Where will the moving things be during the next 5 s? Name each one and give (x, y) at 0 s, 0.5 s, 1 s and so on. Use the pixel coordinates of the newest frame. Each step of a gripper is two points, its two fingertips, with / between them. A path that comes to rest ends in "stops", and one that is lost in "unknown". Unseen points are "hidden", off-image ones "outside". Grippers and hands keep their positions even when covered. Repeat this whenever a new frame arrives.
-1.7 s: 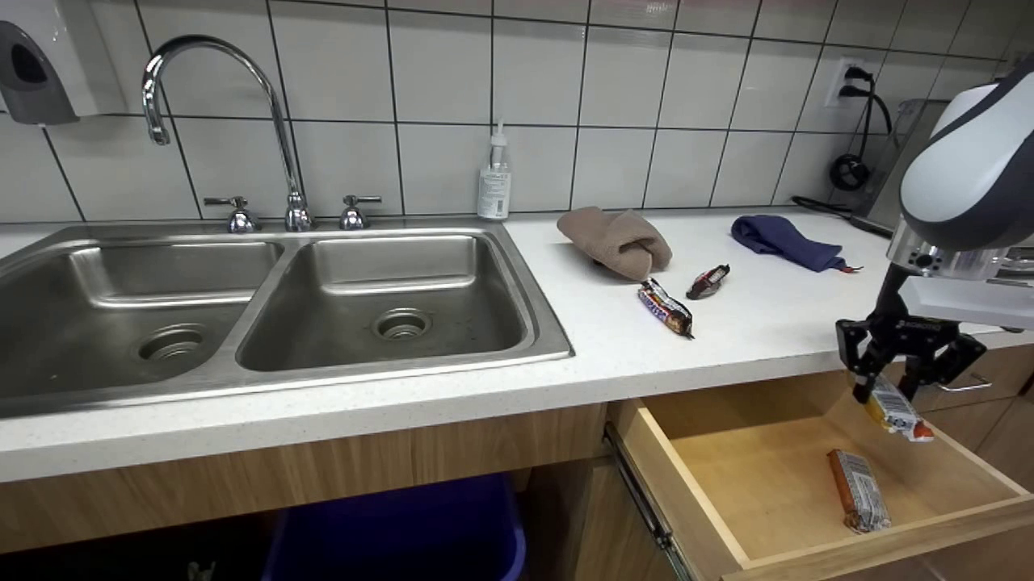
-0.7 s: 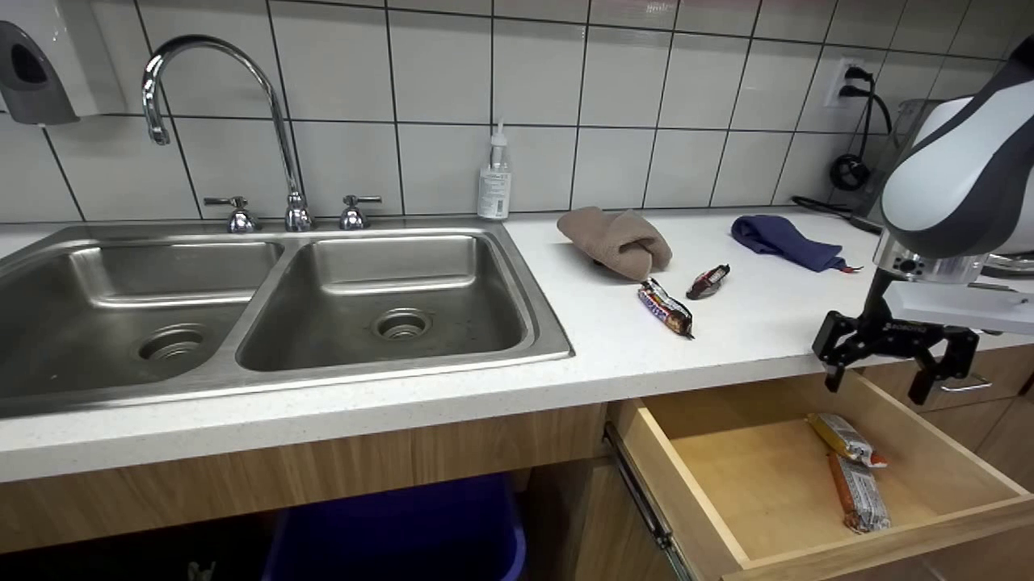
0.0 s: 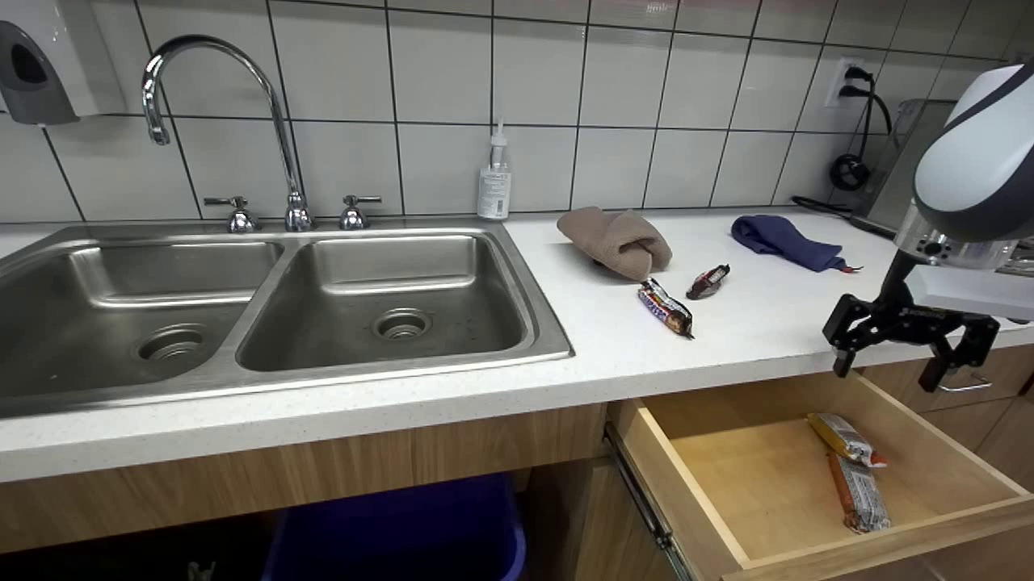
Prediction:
gripper: (921, 386)/(843, 376) (919, 364)/(841, 352) (886, 333)/(812, 320) (839, 293)/(772, 279) (801, 280)/(741, 268) (771, 277)/(715, 266) (749, 278)/(696, 268) (735, 280)/(684, 270) (727, 280)/(677, 272) (723, 283)/(675, 275) (711, 282)/(691, 278)

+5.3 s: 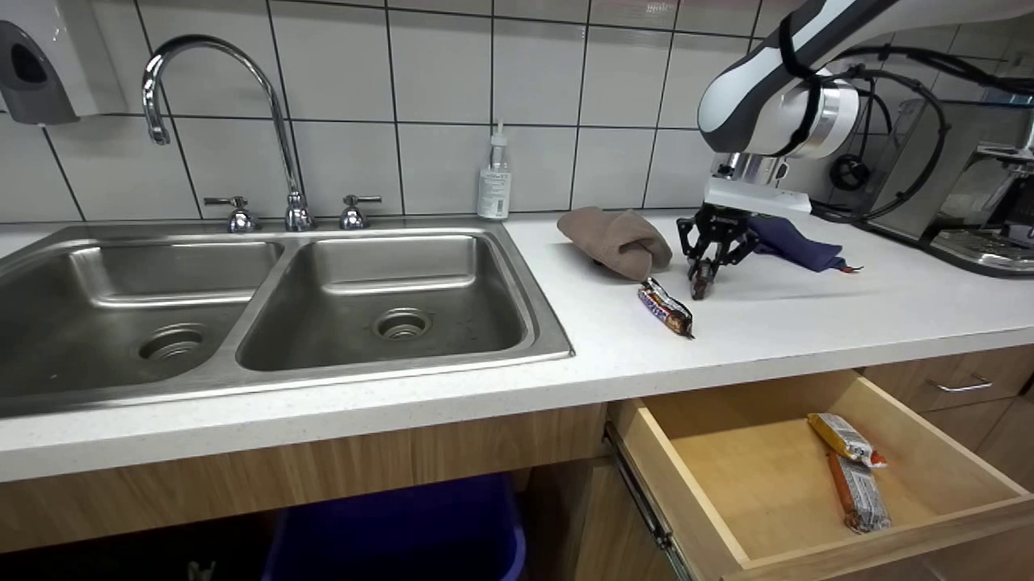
dark brown candy bar: (703, 279) (707, 278) (720, 285) (746, 303) (777, 325) (814, 354) (836, 372) (858, 391) (866, 401) (855, 400) (831, 410)
gripper: (708, 281)/(693, 279) (709, 277)/(695, 275) (723, 282)/(710, 280) (747, 298)/(732, 296) (779, 317)/(763, 314) (819, 348)/(800, 345) (858, 383)/(838, 379) (875, 391)/(854, 386) (870, 392)/(850, 387) (861, 393)/(842, 388) (853, 393)/(835, 389)

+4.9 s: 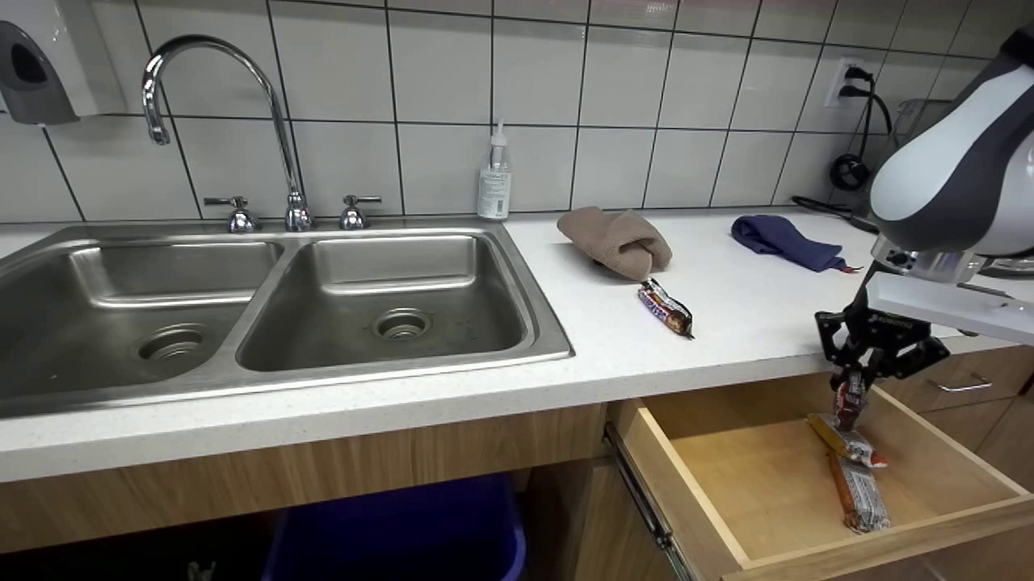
dark brown candy bar: (848, 399) (785, 441) (788, 445) stops
gripper: (855, 393)/(836, 389) (862, 393)/(819, 383) (881, 393)/(806, 375) (880, 373)/(804, 352) (877, 351)/(802, 329) (852, 338)/(779, 319) (811, 318)/(743, 301) (772, 308)/(709, 296) (743, 301)/(685, 294) (725, 304)/(670, 301) (716, 308)/(662, 306)

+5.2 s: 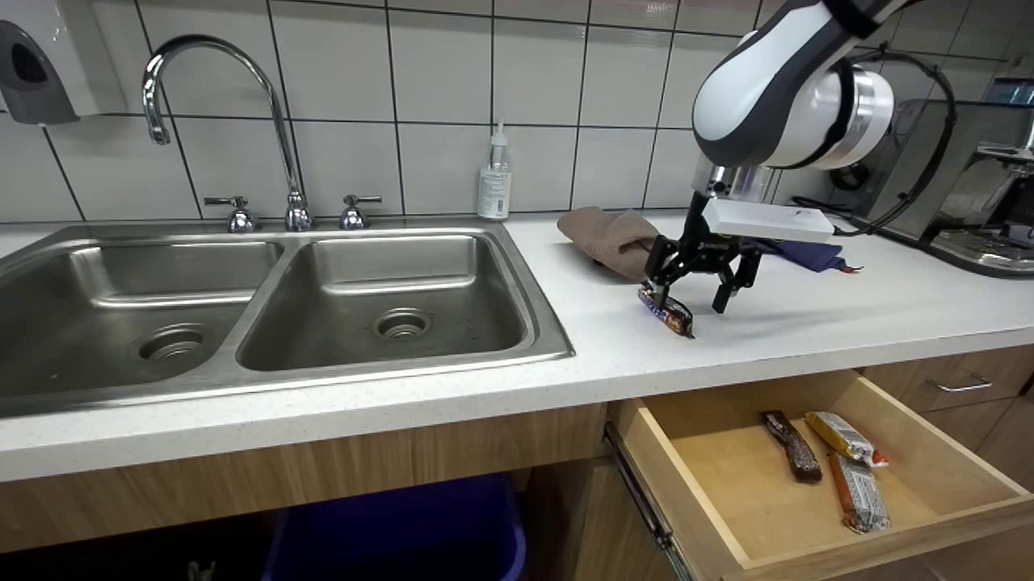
Snickers bar: (666, 308) (669, 307) (674, 308) (673, 306) (683, 306) (704, 317) (733, 335) (760, 348) (788, 364) (817, 389) (831, 411)
gripper: (714, 310)/(660, 309) (694, 313)/(666, 313) (685, 313)/(670, 313) (683, 311)/(672, 311) (694, 310)/(683, 310) (716, 324)/(704, 324) (746, 342)/(734, 343) (773, 357)/(760, 356) (802, 374)/(787, 371) (830, 399)/(814, 395) (842, 417)/(826, 412)

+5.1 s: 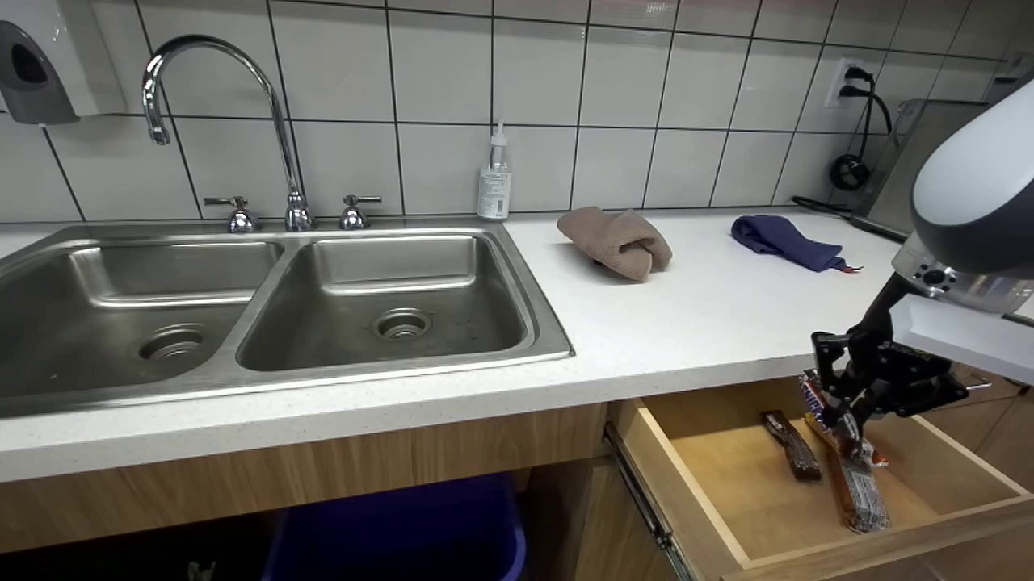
Snickers bar: (834, 416) (824, 439) (815, 462) (799, 492) stops
gripper: (845, 427)/(828, 421) (848, 464)/(831, 459) (834, 476)/(817, 470) (837, 476)/(794, 464) (861, 478)/(776, 455) (899, 481)/(806, 459) (972, 492)/(870, 478) outside/(933, 519) outside/(972, 548) outside outside

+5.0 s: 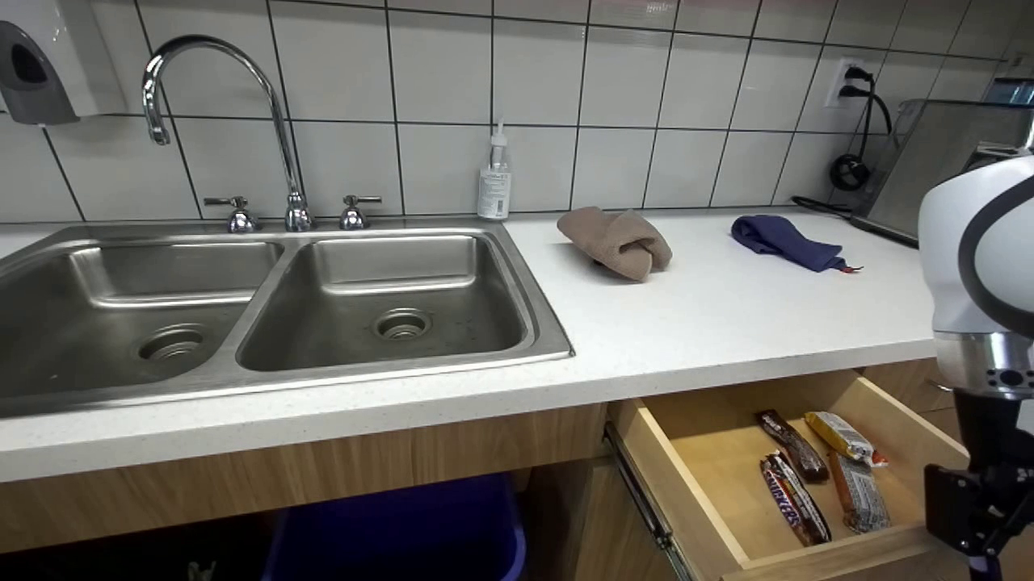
yellow and white snack bar: (845, 439) (832, 427) (809, 408) (793, 394) (787, 389) hidden hidden hidden hidden hidden hidden
dark brown candy bar: (792, 445) (781, 433) (761, 412) (747, 397) (742, 391) hidden hidden hidden hidden hidden hidden
Snickers bar: (795, 499) (781, 482) (757, 453) (738, 431) (727, 416) (716, 402) hidden hidden hidden hidden hidden
orange and silver snack bar: (858, 491) (842, 474) (816, 448) (797, 428) (785, 414) (774, 400) hidden hidden hidden hidden hidden
wooden drawer: (824, 489) (811, 482) (788, 470) (770, 459) (759, 449) (747, 438) (739, 432) (732, 427) stops
gripper: outside outside/(939, 569) (978, 517)/(890, 524) (935, 484)/(856, 492) (911, 466)/(836, 474) (881, 444)/(812, 452) (849, 421)/(786, 429) (840, 409)/(780, 419) (838, 405)/(779, 417) (842, 421)/(785, 429) (868, 404)/(811, 409)

